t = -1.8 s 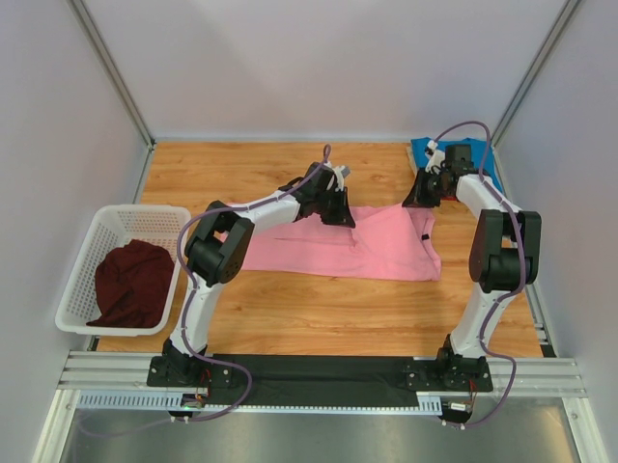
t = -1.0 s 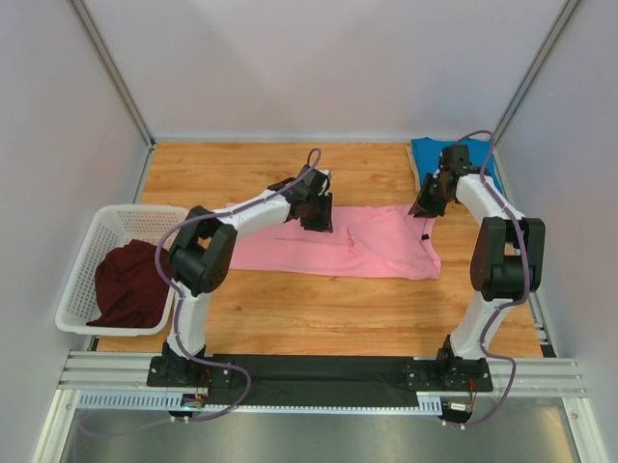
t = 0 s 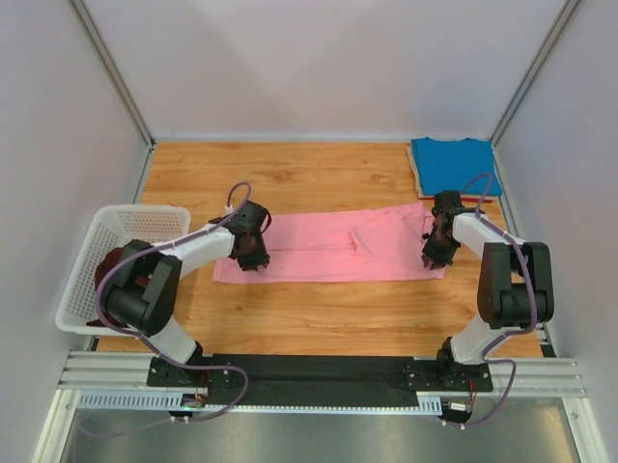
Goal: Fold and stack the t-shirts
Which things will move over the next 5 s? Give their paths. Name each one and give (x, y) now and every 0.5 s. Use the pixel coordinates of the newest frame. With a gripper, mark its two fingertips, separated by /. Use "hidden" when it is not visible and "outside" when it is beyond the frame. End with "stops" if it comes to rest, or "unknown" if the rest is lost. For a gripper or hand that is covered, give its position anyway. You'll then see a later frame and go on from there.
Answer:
pink t-shirt: (336, 246) (337, 249) (337, 249) (323, 240) (310, 226) (310, 220) (311, 224) (309, 229) stops
robot's left gripper: (257, 268)/(264, 265) (250, 279)/(259, 277) (247, 257)/(262, 255) (241, 265)/(256, 263) (242, 273)/(257, 272) (248, 283)/(262, 281) (248, 293)/(260, 290) (245, 302)/(258, 299) (248, 303)/(262, 300) (251, 304)/(265, 301) (261, 293)/(276, 290)
robot's right gripper: (428, 266)/(431, 267) (422, 241)/(430, 247) (406, 234)/(412, 241) (377, 211)/(384, 217) (351, 175)/(357, 181) (356, 171)/(367, 178) (387, 185)/(398, 193) (397, 193)/(407, 201) (399, 195)/(404, 199) (402, 195)/(402, 195) (400, 182)/(400, 182)

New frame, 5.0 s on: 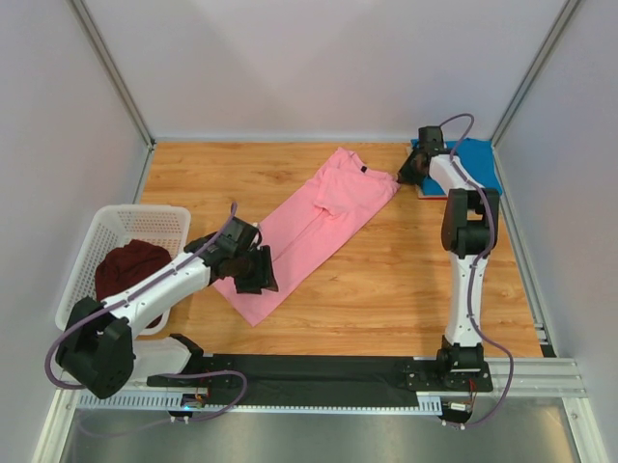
pink t-shirt: (309, 231) (309, 231) (309, 231) (310, 230) (314, 227) (317, 225) (317, 225) (317, 225) (317, 225) (317, 229) (327, 243)
robot's left gripper: (262, 292)/(277, 289) (262, 306)/(268, 306) (257, 316)/(266, 315) (258, 317)/(268, 316) (278, 280)/(292, 279) (274, 287)/(286, 288) (236, 236)/(248, 232) (234, 242)/(246, 238) (233, 246)/(244, 242) (232, 247)/(244, 244) (243, 275)/(255, 273)
robot's right gripper: (400, 181)/(400, 181) (405, 177)/(410, 182) (398, 185)/(405, 191) (398, 191)/(399, 191) (402, 177)/(402, 177) (407, 175)/(415, 180) (335, 230)/(342, 232) (286, 300)/(296, 303) (283, 309)/(292, 312) (291, 317)/(296, 317) (322, 335)/(326, 335)

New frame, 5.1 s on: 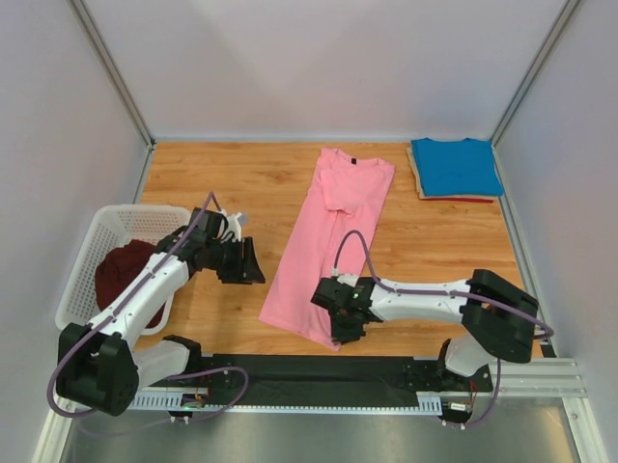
pink t-shirt: (330, 248) (339, 256) (339, 256) (339, 256) (339, 256) (340, 256) (340, 255) (342, 250) (343, 238) (343, 226) (344, 221)
robot's left gripper: (253, 282)/(265, 281) (264, 319)/(276, 318) (271, 328)/(283, 326) (277, 334)/(288, 333) (282, 338)/(282, 338) (279, 336)/(285, 335) (285, 342)/(285, 342) (292, 332)/(292, 332) (304, 287)/(304, 287) (308, 237)/(308, 237) (308, 224)/(308, 224)
robot's right gripper: (337, 343)/(342, 342) (368, 351)/(378, 351) (363, 354)/(373, 356) (362, 354)/(372, 358) (365, 356)/(365, 357) (371, 357)/(371, 357) (371, 357)/(371, 357) (375, 342)/(375, 342) (378, 298)/(378, 298) (380, 251)/(380, 251) (385, 234)/(385, 234)

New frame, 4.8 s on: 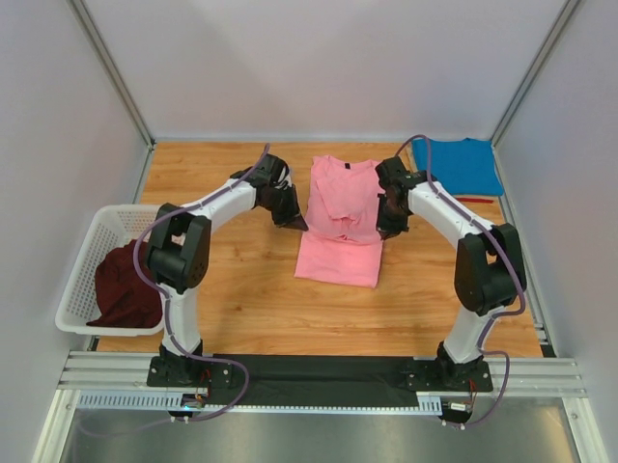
robot's left gripper: (307, 228)/(307, 228) (308, 218)/(308, 218) (310, 216)/(310, 216) (309, 213)/(309, 213) (311, 209)/(311, 209) (299, 206)/(306, 202) (313, 209)/(316, 208) (309, 214)/(313, 213) (293, 214)/(301, 212) (304, 252)/(309, 250) (297, 266)/(303, 264)
robot's right gripper: (384, 238)/(384, 238) (385, 226)/(385, 226) (383, 222)/(383, 222) (386, 219)/(386, 219) (385, 219)/(385, 219) (388, 211)/(392, 212) (380, 216)/(383, 217) (381, 222)/(384, 223) (381, 228)/(386, 230) (371, 256)/(373, 257) (374, 271)/(377, 272)

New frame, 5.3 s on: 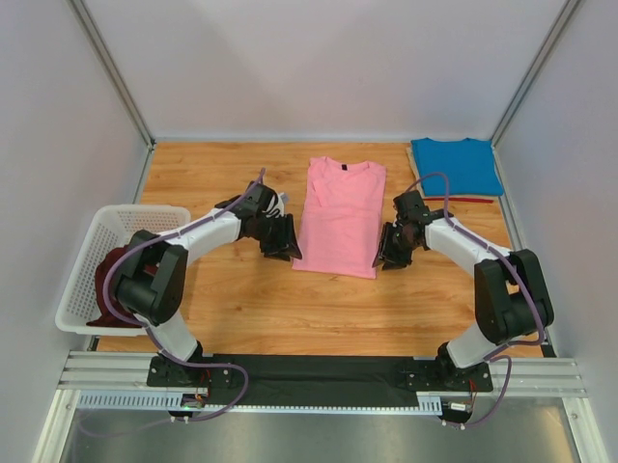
pink t-shirt: (341, 218) (341, 218) (337, 220) (335, 236) (333, 249) (333, 239) (332, 231) (332, 225) (331, 220) (331, 211) (331, 211)
robot's left gripper: (291, 259)/(301, 257) (288, 268)/(299, 265) (294, 274)/(294, 274) (286, 301)/(286, 301) (288, 304)/(288, 304) (286, 290)/(286, 290) (286, 249)/(286, 249) (286, 211)/(286, 211) (284, 189)/(284, 189) (288, 179)/(288, 179) (275, 184)/(277, 183)
robot's right gripper: (374, 265)/(381, 268) (369, 276)/(377, 280) (371, 278)/(371, 278) (377, 299)/(377, 299) (383, 303)/(383, 303) (386, 287)/(386, 287) (383, 239)/(383, 239) (375, 202)/(375, 202) (368, 187)/(368, 187) (367, 181)/(367, 181) (367, 189)/(375, 191)

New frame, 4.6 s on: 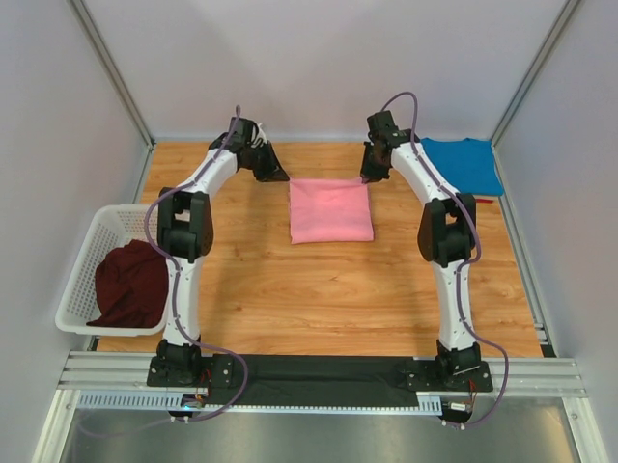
robot's left gripper: (288, 178)/(288, 178) (276, 186)/(279, 185) (298, 182)/(300, 181) (300, 178)/(302, 176) (286, 173)/(289, 169) (311, 198)/(316, 195) (302, 230)/(307, 228) (301, 218)/(307, 216) (285, 224)/(292, 221) (305, 216)/(311, 213) (311, 231)/(317, 228)
robot's right gripper: (367, 181)/(367, 181) (367, 191)/(375, 193) (362, 194)/(375, 196) (367, 192)/(373, 195) (370, 184)/(379, 189) (363, 191)/(366, 193) (358, 229)/(360, 231) (344, 221)/(344, 221) (328, 233)/(328, 233) (331, 229)/(331, 229) (346, 231)/(346, 231)

